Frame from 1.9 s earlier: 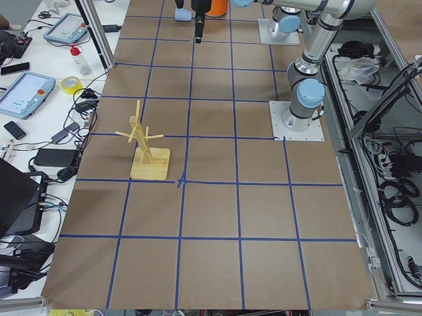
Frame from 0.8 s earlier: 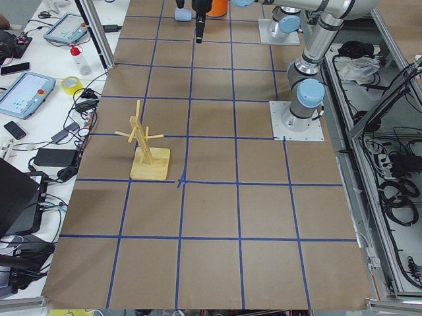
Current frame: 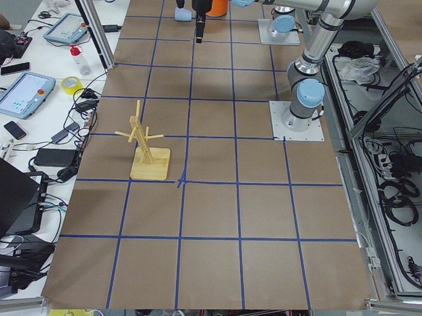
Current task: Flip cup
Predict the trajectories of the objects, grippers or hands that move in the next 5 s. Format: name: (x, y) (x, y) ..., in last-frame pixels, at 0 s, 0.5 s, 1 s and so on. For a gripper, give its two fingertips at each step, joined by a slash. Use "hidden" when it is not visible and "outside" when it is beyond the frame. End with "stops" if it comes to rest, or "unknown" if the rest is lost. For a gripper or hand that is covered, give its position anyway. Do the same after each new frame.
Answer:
robot's right gripper: outside (175, 3)/outside (174, 12)/(176, 4) (176, 16)/(178, 8) (178, 19)/(180, 12) (179, 21)/(180, 13) (179, 22)/(181, 15) (179, 23)/(181, 15) (180, 23)/(181, 17) (180, 20)/(180, 18) (181, 17)/(181, 15)

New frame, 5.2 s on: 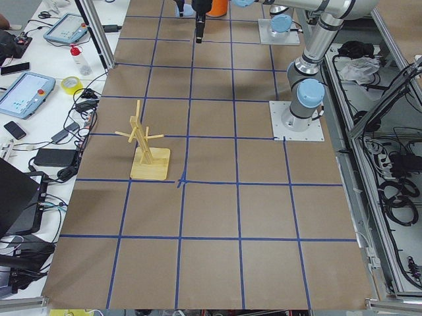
light blue cup: (185, 11) (187, 22) (188, 33) (189, 44) (190, 53) (190, 61) (190, 66) (190, 69) stops
robot's right gripper: (181, 18)/(181, 16) (184, 26)/(182, 24) (187, 38)/(184, 36) (192, 52)/(188, 51) (193, 65)/(188, 65) (192, 70)/(188, 70) (193, 74)/(188, 73) (193, 76)/(188, 75) (193, 78)/(189, 77) (198, 78)/(186, 76) (199, 74)/(184, 71)

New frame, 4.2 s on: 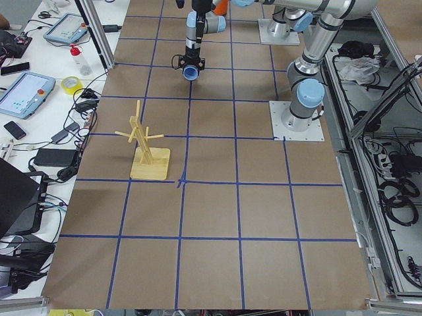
robot's left gripper: (199, 44)/(199, 30) (199, 43)/(199, 29) (198, 43)/(199, 29) (197, 47)/(198, 33) (190, 65)/(192, 51) (190, 70)/(192, 54) (187, 72)/(187, 55) (188, 74)/(186, 57) (190, 75)/(188, 59) (190, 75)/(188, 60) (190, 68)/(190, 63)
robot's right gripper: (195, 78)/(188, 77) (199, 77)/(184, 75) (198, 69)/(183, 66) (194, 48)/(180, 43) (197, 26)/(185, 20) (202, 8)/(194, 1) outside outside outside outside outside

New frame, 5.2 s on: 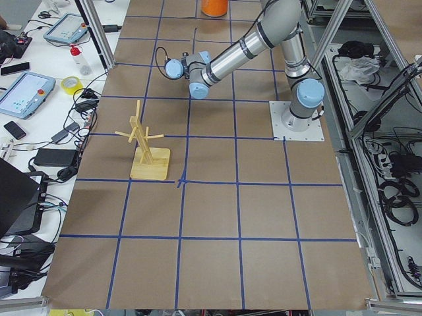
light blue cup: (191, 69) (181, 67) (171, 65) (164, 73) (160, 89) (156, 106) (158, 108) stops
robot's left gripper: (190, 66)/(190, 63) (186, 58)/(186, 57) (170, 54)/(170, 53) (164, 72)/(164, 71) (161, 89)/(161, 89) (159, 100)/(160, 99) (160, 102)/(161, 101) (162, 104)/(162, 102) (157, 104)/(164, 92) (167, 87)/(174, 74) (190, 65)/(193, 52)

